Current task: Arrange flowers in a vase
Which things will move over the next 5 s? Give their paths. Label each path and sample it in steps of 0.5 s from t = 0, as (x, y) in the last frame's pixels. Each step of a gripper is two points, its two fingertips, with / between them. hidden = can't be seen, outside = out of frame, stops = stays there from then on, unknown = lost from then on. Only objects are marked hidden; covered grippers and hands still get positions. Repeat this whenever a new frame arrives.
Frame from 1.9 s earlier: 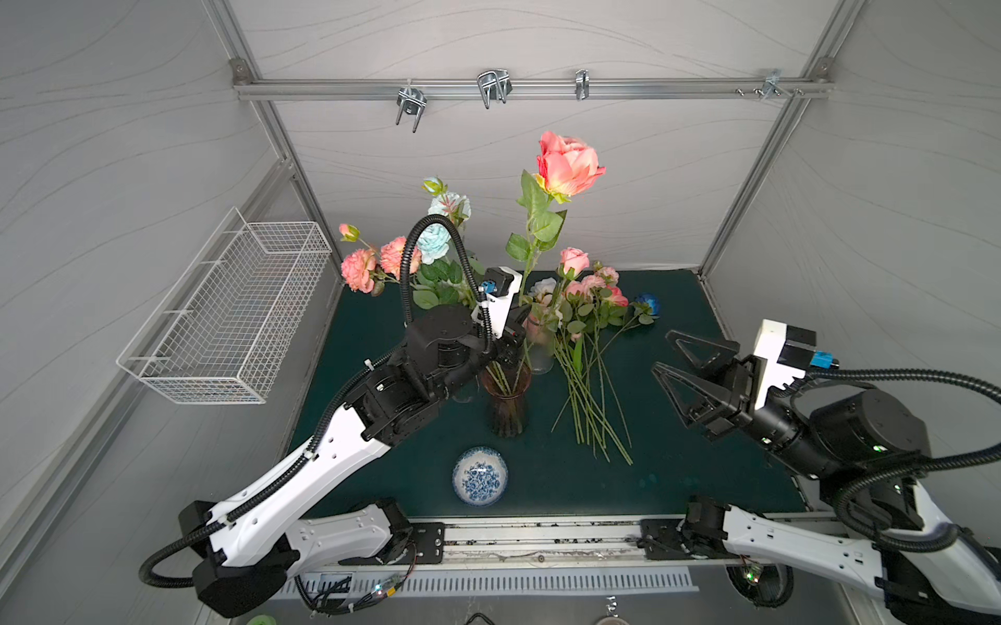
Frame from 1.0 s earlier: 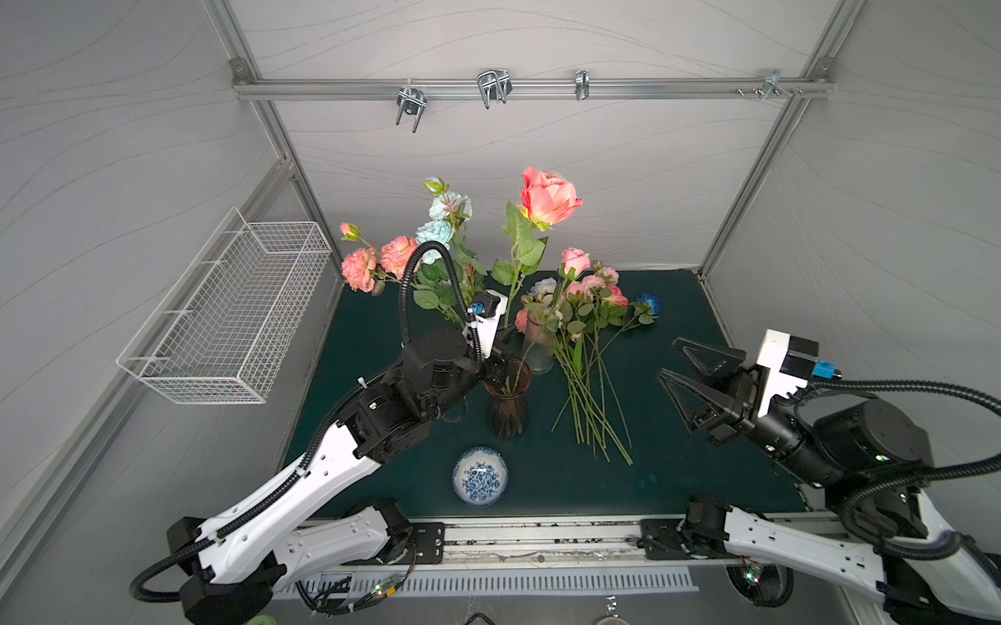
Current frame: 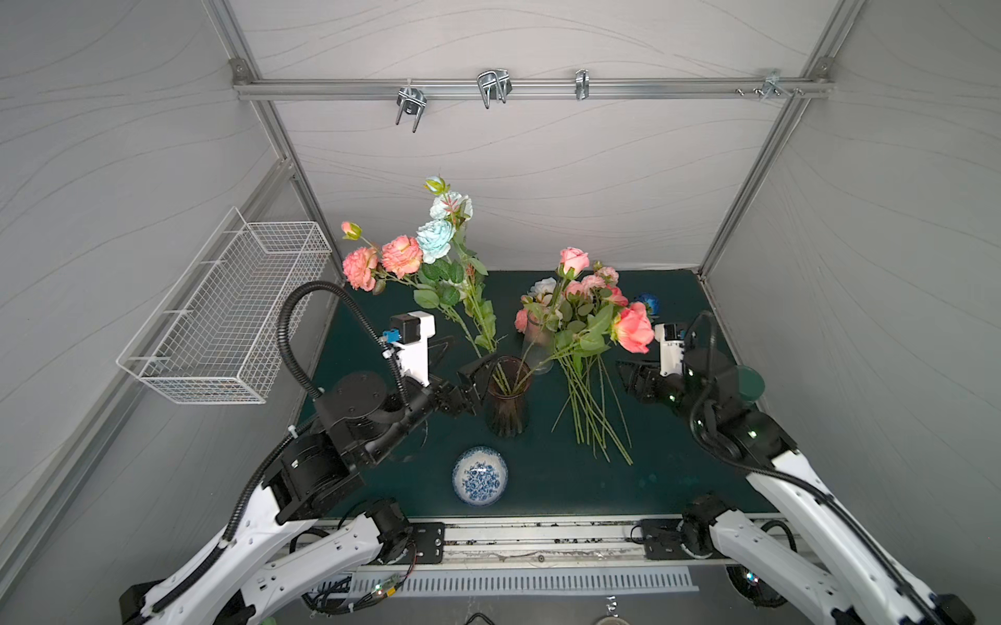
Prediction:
coral-yellow peony spray: (565, 352) (565, 352) (565, 352) (565, 352) (566, 352) (580, 344) (605, 328) (647, 274) (765, 176) (596, 195) (437, 279)
cream peony spray: (583, 347) (583, 347) (583, 347) (583, 347) (586, 347) (603, 347) (629, 347) stops
pale blush rose: (576, 362) (576, 362) (576, 362) (576, 362) (577, 362) (591, 361) (611, 359) stops
bunch of mixed flowers: (593, 333) (593, 333) (593, 333) (593, 333) (595, 333) (613, 332) (640, 330) stops
left gripper: (452, 339)/(496, 356) (444, 355)/(485, 372) (440, 361)/(480, 378) (438, 362)/(479, 380) (434, 365)/(475, 382) (432, 366)/(474, 383) (432, 366)/(474, 383) (428, 365)/(470, 382) (417, 361)/(461, 378) (409, 363)/(453, 382) (401, 367)/(446, 387)
right gripper: (616, 364)/(638, 350) (601, 358)/(612, 339) (594, 352)/(602, 333) (585, 364)/(591, 345) (574, 369)/(579, 356) (584, 367)/(589, 358) (609, 359)/(613, 353) (638, 329)/(643, 323) (700, 280)/(708, 274) (575, 306)/(581, 300) (471, 339)/(477, 334)

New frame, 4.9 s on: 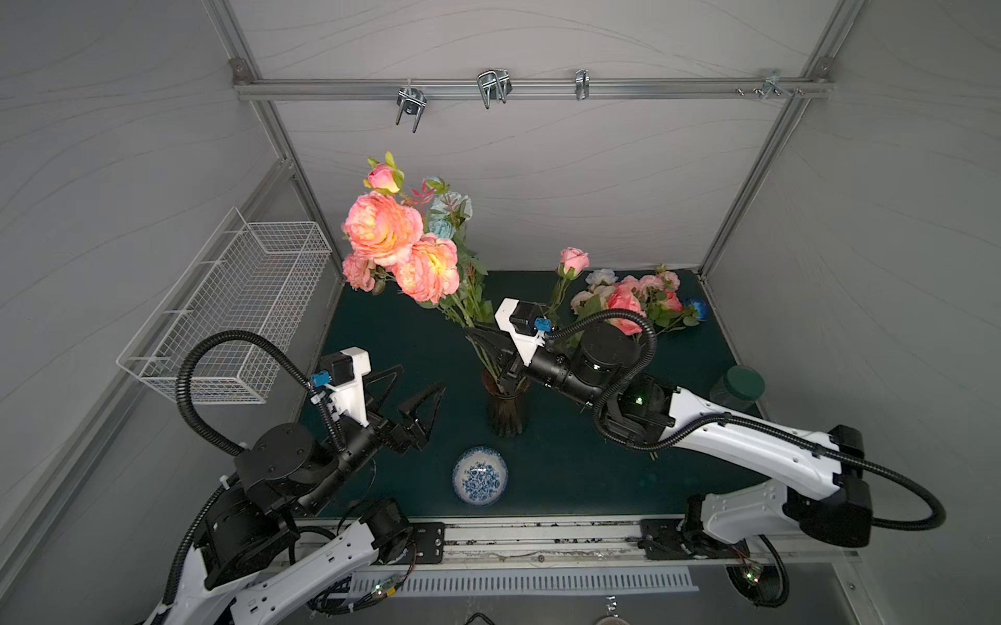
coral-yellow peony spray: (435, 275) (447, 294) (483, 311) (507, 347) (486, 344) (471, 352) (471, 355) stops
left gripper: (400, 367)/(446, 387) (402, 367)/(446, 386) (441, 348)/(483, 366) (447, 347)/(489, 364) (454, 353)/(491, 367) (446, 350)/(488, 367) (438, 352)/(480, 369) (426, 354)/(470, 371) (414, 361)/(460, 380) (410, 364)/(455, 384) (408, 366)/(454, 386)
right gripper: (466, 331)/(472, 327) (490, 369)/(496, 362) (502, 355)/(508, 348) (513, 379)/(526, 359) (510, 364)/(538, 353) (533, 403)/(555, 380) (577, 469)/(588, 444) (621, 404)/(630, 388) (614, 325)/(620, 309) (607, 322)/(614, 307) (606, 320)/(612, 309)

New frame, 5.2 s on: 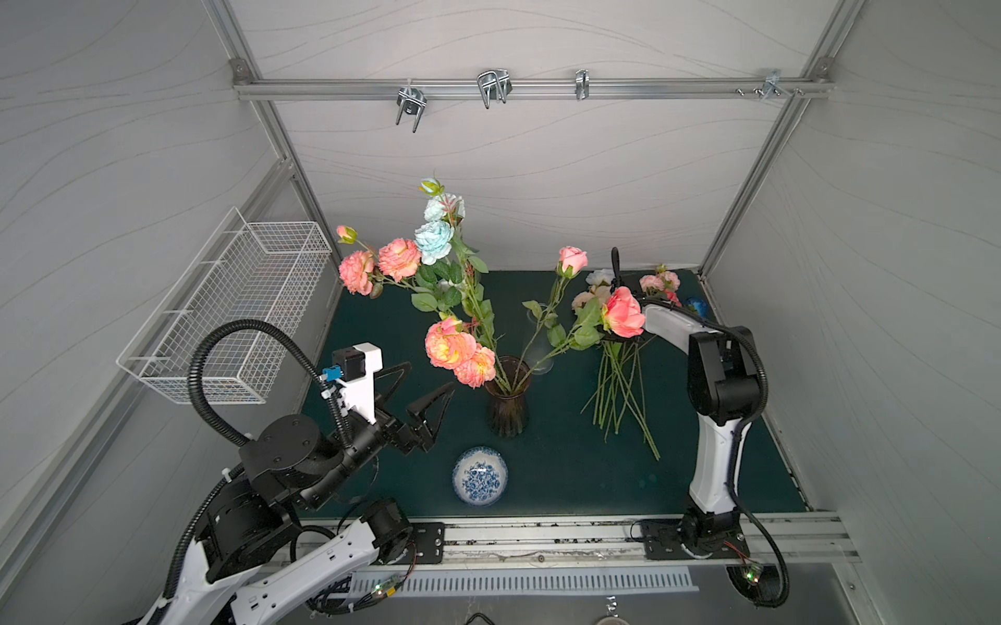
cream peony spray: (629, 347) (626, 343) (641, 319) (715, 267) (759, 222) (590, 209) (509, 199) (496, 233) (494, 296) (499, 310) (502, 317)
right gripper: (607, 320)/(613, 311) (617, 318)/(622, 312) (644, 310)/(649, 304) (699, 287)/(705, 280) (746, 253)/(753, 247) (590, 246)/(596, 240) (512, 236)/(518, 230) (500, 262)/(507, 257) (501, 316)/(507, 311) (503, 332)/(509, 327) (502, 341)/(516, 327)

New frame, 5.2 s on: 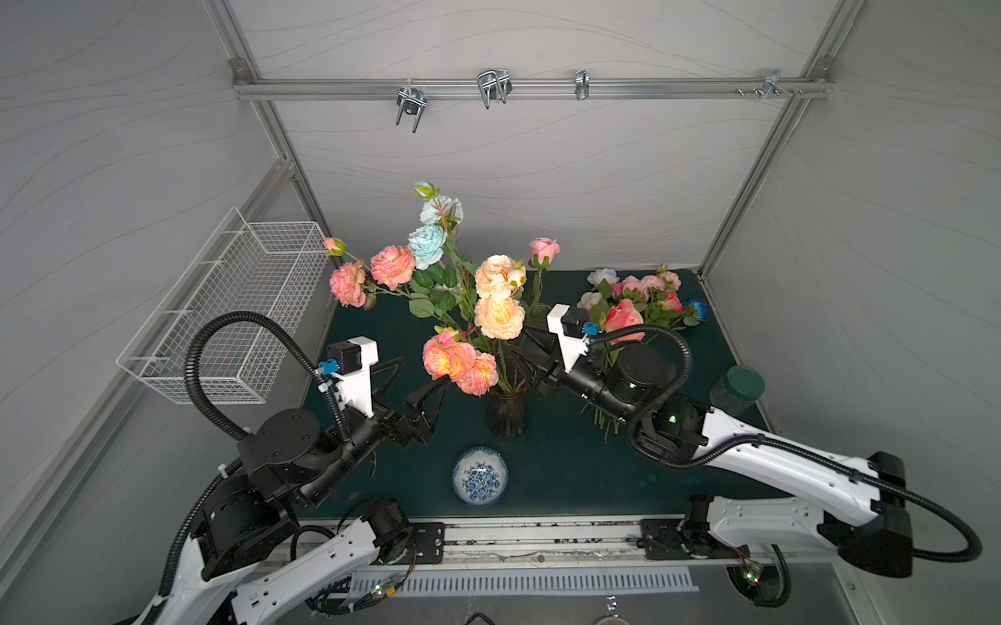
coral-yellow peony spray: (469, 370) (466, 375) (455, 386) stops
cream peony spray: (500, 320) (488, 337) (474, 356) stops
pale blush rose: (616, 362) (616, 362) (616, 362) (616, 362) (616, 363) (614, 363) (613, 364) (693, 301) (773, 238) (852, 175) (637, 195)
right gripper: (500, 344)/(519, 325) (574, 350)/(591, 316) (647, 335)/(677, 316) (632, 346)/(649, 328) (619, 348)/(627, 331) (608, 336)/(615, 323) (596, 323)/(602, 316) (662, 284)/(669, 277) (728, 245)/(737, 238) (794, 206)/(804, 198) (607, 211)/(613, 205)

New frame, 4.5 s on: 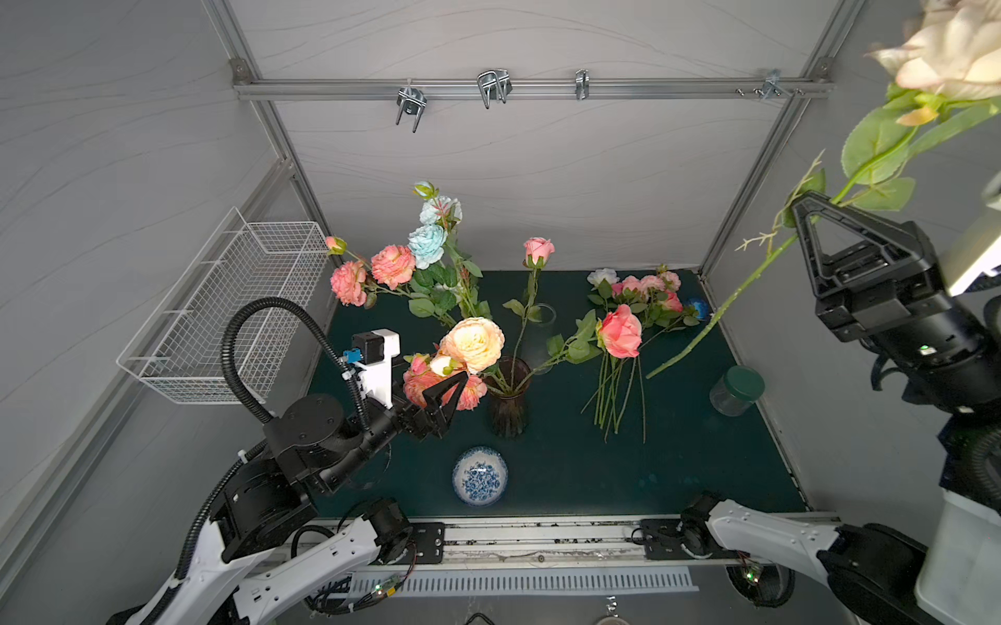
pale blush rose: (852, 175) (637, 195) (509, 228) (495, 282) (500, 311) (473, 334) (452, 345) stops
small pink rose: (527, 306) (527, 306) (527, 306) (536, 309) (546, 313) stops
left gripper: (422, 356)/(468, 373) (420, 356)/(466, 373) (416, 356)/(462, 373) (413, 357)/(460, 375) (413, 358)/(460, 376) (413, 358)/(460, 377) (412, 355)/(460, 373) (408, 348)/(456, 368) (397, 342)/(443, 365) (349, 362)/(389, 369) (332, 400)/(361, 394)
right gripper: (794, 206)/(804, 198) (607, 211)/(613, 205) (494, 229)/(498, 224) (488, 290)/(493, 285) (484, 316)/(506, 293) (488, 316)/(508, 292) (526, 328)/(541, 292) (585, 383)/(601, 334) (586, 436)/(608, 405) (565, 453)/(591, 432) (544, 449)/(569, 432)

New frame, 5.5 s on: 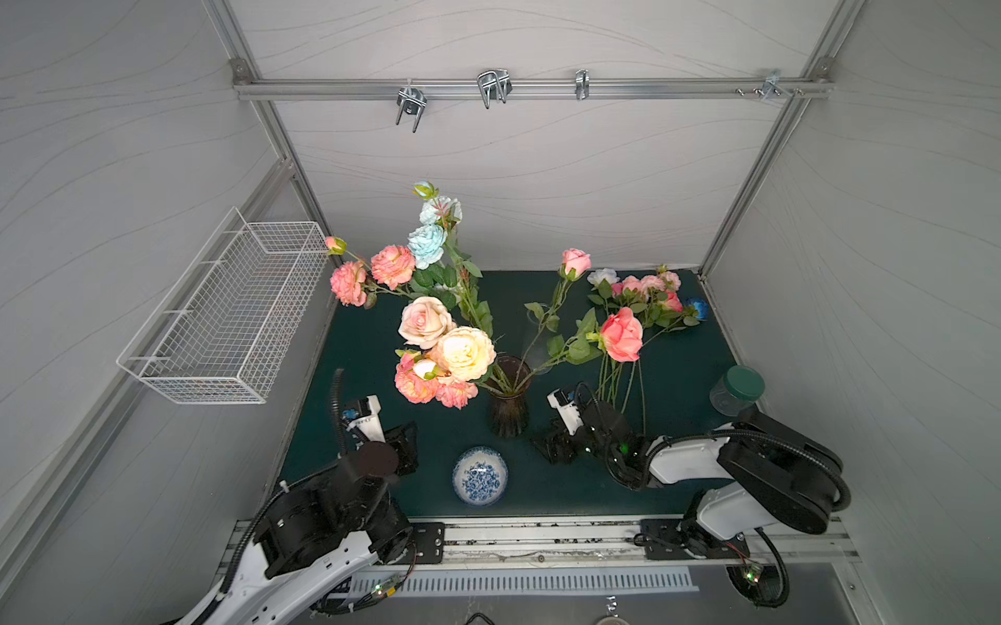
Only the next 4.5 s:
large coral rose: (576, 352) (576, 352) (576, 352) (576, 352) (559, 348) (527, 352) (488, 352) (482, 344) (454, 333) (441, 320)
coral-yellow peony spray: (447, 384) (447, 383) (447, 383) (447, 383) (436, 354) (418, 318) (415, 292) (410, 286) (397, 273) (388, 259)
cream peony spray: (468, 364) (470, 367) (465, 372) (465, 372) (449, 339) (419, 312) (410, 282) (405, 275) (393, 262) (385, 248)
pale blush rose: (450, 344) (452, 344) (450, 347) (450, 347) (440, 318) (433, 296) (434, 277) (429, 270) (418, 259) (410, 250)
dark glass vase: (507, 398) (507, 398) (507, 398) (507, 398) (495, 383) (483, 370) (479, 362) (471, 355) (457, 344) (447, 334)
salmon pink peony spray: (413, 302) (413, 302) (413, 302) (413, 302) (423, 274) (437, 254) (458, 240) (452, 234) (443, 223) (435, 216)
light blue flower spray: (455, 281) (455, 281) (455, 281) (455, 281) (466, 259) (473, 245) (486, 237) (480, 233) (469, 223) (461, 216)
small pink rose: (547, 314) (547, 314) (547, 314) (547, 314) (546, 309) (538, 308) (530, 310) (521, 303) (504, 294) (491, 284)
left gripper: (386, 425)/(415, 423) (429, 416)/(456, 421) (443, 401)/(466, 412) (443, 381)/(468, 395) (449, 363)/(473, 377) (444, 357)/(466, 370) (444, 355)/(465, 369) (440, 361)/(460, 373) (429, 372)/(450, 381) (425, 380)/(447, 391)
right gripper: (530, 441)/(554, 425) (527, 440)/(549, 422) (519, 438)/(541, 419) (510, 433)/(530, 413) (501, 420)/(522, 399) (488, 410)/(510, 389) (479, 403)/(500, 381) (469, 395)/(493, 373) (458, 387)/(480, 366) (454, 378)/(474, 355)

